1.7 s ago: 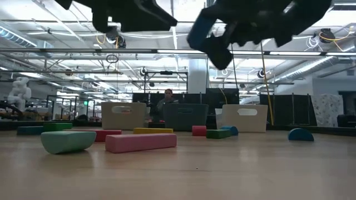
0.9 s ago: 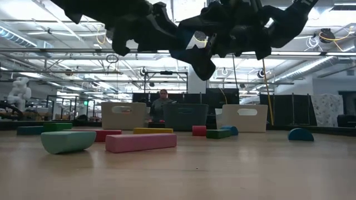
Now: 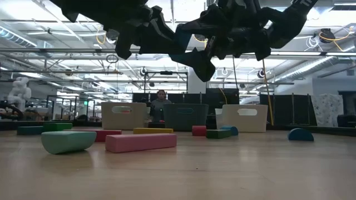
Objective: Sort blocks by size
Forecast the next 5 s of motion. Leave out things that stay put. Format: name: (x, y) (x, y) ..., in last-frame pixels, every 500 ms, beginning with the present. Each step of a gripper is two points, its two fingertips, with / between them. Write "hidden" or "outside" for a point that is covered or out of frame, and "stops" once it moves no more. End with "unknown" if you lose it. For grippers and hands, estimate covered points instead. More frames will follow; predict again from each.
blue rectangular block: (180, 40) (179, 41) (170, 50) (155, 63) (140, 77) (130, 91) hidden hidden (118, 112) stops
robot's left gripper: (185, 45)/(184, 50) (186, 43)/(186, 47) (181, 44)/(182, 47) (163, 54)/(166, 56) (136, 82)/(140, 83) (125, 96)/(130, 98) (120, 110)/(124, 112) (118, 111)/(123, 115) (122, 102)/(125, 108) (130, 72)/(135, 75) (158, 53)/(161, 48)
robot's right gripper: (179, 30)/(172, 56) (180, 31)/(173, 58) (191, 34)/(184, 60) (213, 53)/(211, 70) (222, 58)/(221, 69) (226, 67)/(225, 77) (232, 85)/(233, 91) (234, 89)/(235, 95) (246, 100)/(244, 103) (250, 107)/(249, 109) (286, 101)/(275, 108)

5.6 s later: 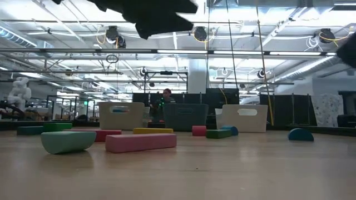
tan wooden block: hidden hidden hidden hidden hidden hidden hidden (299, 63) (267, 58) (236, 53) (234, 53)
robot's left gripper: (194, 24)/(197, 6) (199, 35)/(210, 12) (207, 31)/(221, 6) (207, 33)/(220, 9) (206, 36)/(219, 13) (201, 56)/(211, 41) (215, 42)/(225, 23) (222, 61)/(233, 49) (226, 50)/(236, 41) (227, 50)/(235, 44) (227, 47)/(232, 43)
robot's right gripper: outside outside outside outside outside outside outside (277, 72)/(270, 68) (239, 69)/(236, 64) (233, 59)/(231, 56) (234, 58)/(232, 56)

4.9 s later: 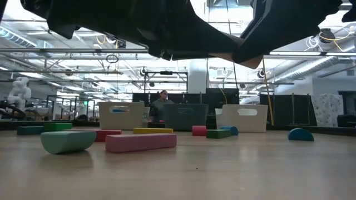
tan wooden block: (236, 52) (220, 58) (175, 65) (138, 84) (125, 103) hidden hidden hidden hidden hidden hidden
robot's left gripper: (228, 47)/(233, 43) (219, 56)/(226, 54) (170, 58)/(175, 58) (133, 82)/(137, 83) (120, 100)/(124, 101) (117, 101)/(121, 102) (118, 100)/(123, 101) (118, 100)/(123, 101) (127, 93)/(132, 94) (139, 86)/(142, 87) (161, 67)/(163, 65)
robot's right gripper: (234, 58)/(232, 56) (253, 57)/(254, 55) (264, 60)/(268, 60) (237, 80)/(245, 84) (218, 83)/(218, 84) (218, 108)/(212, 101) (235, 120)/(227, 113) (217, 106)/(211, 96) (212, 101)/(213, 95) (269, 107)/(265, 100) (351, 110)/(333, 102)

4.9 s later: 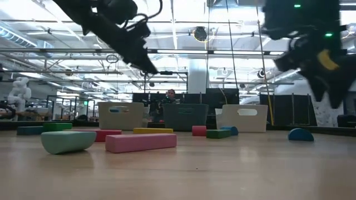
dark teal flat block: hidden hidden hidden hidden hidden hidden hidden hidden (224, 67) (207, 60) (196, 54)
robot's left gripper: (156, 72)/(159, 71) (171, 51)/(172, 49) (186, 68)/(187, 66) (190, 76)/(192, 76) (190, 78)/(191, 78) (191, 75)/(192, 76) (190, 77)/(191, 77) (191, 76)/(192, 77) (197, 65)/(198, 63) (198, 63)/(200, 58) (198, 63)/(198, 58)
robot's right gripper: (338, 106)/(323, 99) outside outside outside outside outside outside (326, 124)/(325, 124) (227, 60)/(229, 61) (202, 48)/(204, 49) (193, 41)/(195, 42)

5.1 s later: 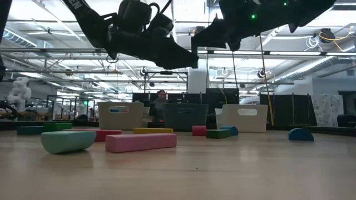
dark teal flat block: (194, 53) (188, 63) (182, 74) (179, 92) hidden hidden hidden hidden hidden hidden hidden
dark green rectangular block: (219, 134) (219, 134) (219, 134) (219, 134) (219, 134) (219, 134) (219, 134) (217, 134) (216, 134) (214, 134) (209, 124)
robot's left gripper: (198, 63)/(198, 58) (198, 58)/(198, 56) (180, 82)/(182, 81) (180, 96)/(182, 96) (183, 112)/(185, 112) (183, 115)/(185, 115) (180, 102)/(181, 103) (174, 83)/(173, 80) (170, 95)/(168, 92) (176, 90)/(173, 88) (178, 104)/(175, 103)
robot's right gripper: (193, 41)/(194, 43) (192, 41)/(194, 43) (205, 41)/(213, 47) (206, 45)/(213, 50) (209, 54)/(217, 58) (215, 70)/(221, 73) (220, 80)/(221, 82) (223, 115)/(219, 112) (225, 124)/(218, 121) (226, 139)/(219, 136) (222, 132)/(220, 131)

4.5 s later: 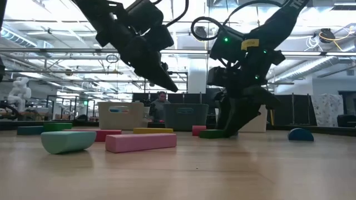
dark green rectangular block: (214, 134) (209, 124) (203, 114) (197, 107) (195, 106) (194, 104) (193, 94) (194, 80) (191, 84) hidden hidden
dark grey plastic basket: (186, 117) (186, 117) (186, 117) (186, 117) (186, 117) (186, 117) (189, 113) (189, 106) (188, 115) stops
robot's left gripper: (176, 90)/(173, 88) (178, 104)/(175, 103) (188, 110)/(185, 108) (190, 108)/(186, 106) (192, 105)/(191, 105) (192, 105)/(191, 104) (187, 93)/(188, 94) (189, 79)/(191, 78) (185, 83)/(186, 83) (182, 85)/(183, 85) (183, 112)/(184, 113)
robot's right gripper: (226, 139)/(219, 136) (222, 132)/(220, 131) (217, 116)/(215, 115) (210, 111)/(210, 110) (209, 110)/(208, 109) (208, 110)/(209, 110) (208, 109)/(214, 112) (210, 110)/(216, 112) (214, 113)/(219, 114) stops

